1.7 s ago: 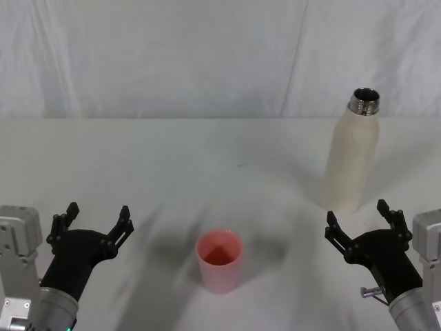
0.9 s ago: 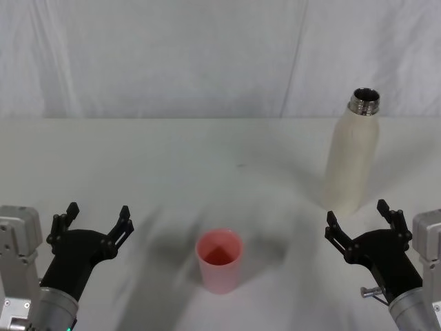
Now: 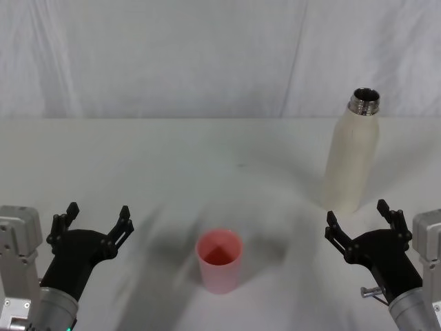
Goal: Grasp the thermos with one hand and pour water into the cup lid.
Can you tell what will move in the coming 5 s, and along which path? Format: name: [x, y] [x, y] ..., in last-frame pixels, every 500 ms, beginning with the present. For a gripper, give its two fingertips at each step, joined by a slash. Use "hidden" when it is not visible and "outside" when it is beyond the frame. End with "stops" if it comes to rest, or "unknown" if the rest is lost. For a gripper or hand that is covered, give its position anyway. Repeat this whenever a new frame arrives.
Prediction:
robot's right gripper: [330, 210]/[378, 201] [330, 210]/[378, 201] [328, 211]/[375, 201] [323, 208]/[369, 196] [326, 191]/[370, 178] [334, 179]/[376, 168] [335, 178]/[375, 169] [337, 174]/[375, 165] [334, 166]/[371, 158] [333, 166]/[370, 159] [327, 164]/[363, 156]

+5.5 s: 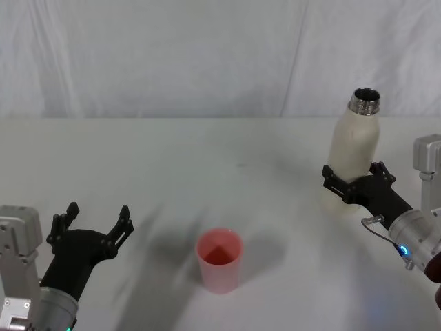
cream thermos bottle: [352, 153] [352, 152] [353, 152] [358, 144] [363, 137] [369, 130] [350, 150] [329, 170] [310, 182] [296, 188] [291, 191]
robot's right gripper: [325, 165]/[361, 157] [326, 164]/[360, 157] [326, 164]/[360, 157] [326, 164]/[360, 157] [334, 153]/[370, 144] [344, 149]/[382, 129] [335, 165]/[371, 136] [317, 189]/[347, 152] [307, 197]/[330, 159] [292, 200]/[313, 161] [290, 201]/[308, 163]

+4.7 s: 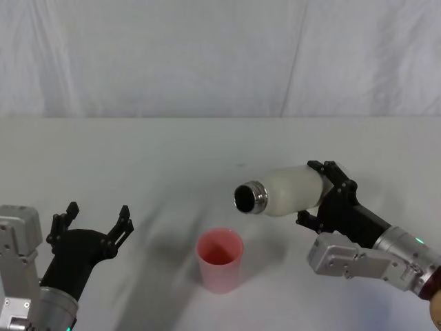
cream thermos bottle: [290, 190] [292, 192] [288, 197] [283, 201] [280, 199] [277, 197] stops
robot's right gripper: [289, 200]/[309, 162] [293, 201]/[310, 163] [289, 206]/[305, 168] [282, 210]/[296, 172] [285, 198]/[298, 162] [277, 202]/[289, 166] stops

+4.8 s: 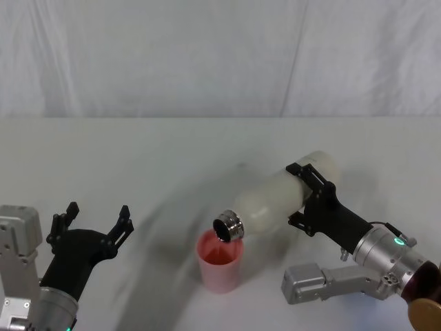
cream thermos bottle: [276, 197] [277, 197] [278, 197] [279, 197] [279, 197] [278, 197] [278, 197] [280, 195] [283, 190] [296, 170] [329, 144]
robot's right gripper: [279, 202]/[287, 167] [279, 202]/[288, 167] [280, 201]/[289, 166] [280, 201]/[289, 165] [280, 202]/[289, 166] [280, 202]/[289, 167] [280, 203]/[289, 167] [280, 203]/[289, 167] [282, 197]/[294, 160] [289, 184]/[313, 147] [313, 161]/[348, 135]

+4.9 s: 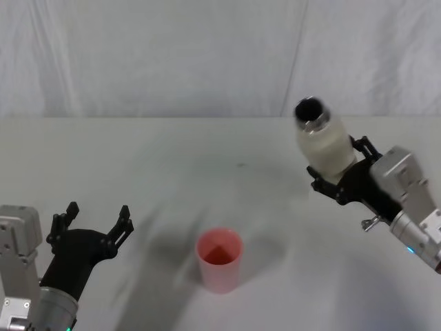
cream thermos bottle: [327, 145] [340, 143] [354, 141] [361, 140] [360, 137] [361, 132] [360, 136] [359, 140] [360, 142] stops
robot's right gripper: [308, 165]/[342, 136] [330, 151]/[365, 139] [335, 153]/[370, 144] [336, 155]/[371, 146] [334, 149]/[369, 141] [336, 144]/[371, 137] [334, 148]/[368, 140] [335, 153]/[369, 146] stops

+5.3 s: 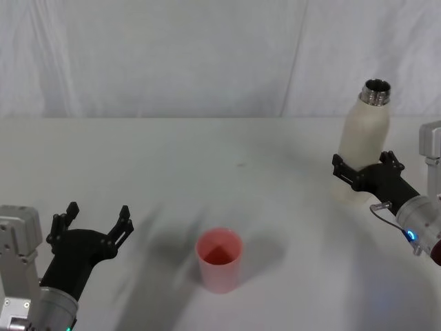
robot's right gripper: [334, 154]/[370, 147] [334, 154]/[370, 147] [334, 154]/[370, 147] [334, 154]/[370, 147] [337, 155]/[372, 148] [342, 160]/[377, 153] [346, 167]/[381, 159] [361, 178]/[398, 168] [377, 171]/[418, 159] [386, 173]/[429, 161] [378, 182]/[421, 168]

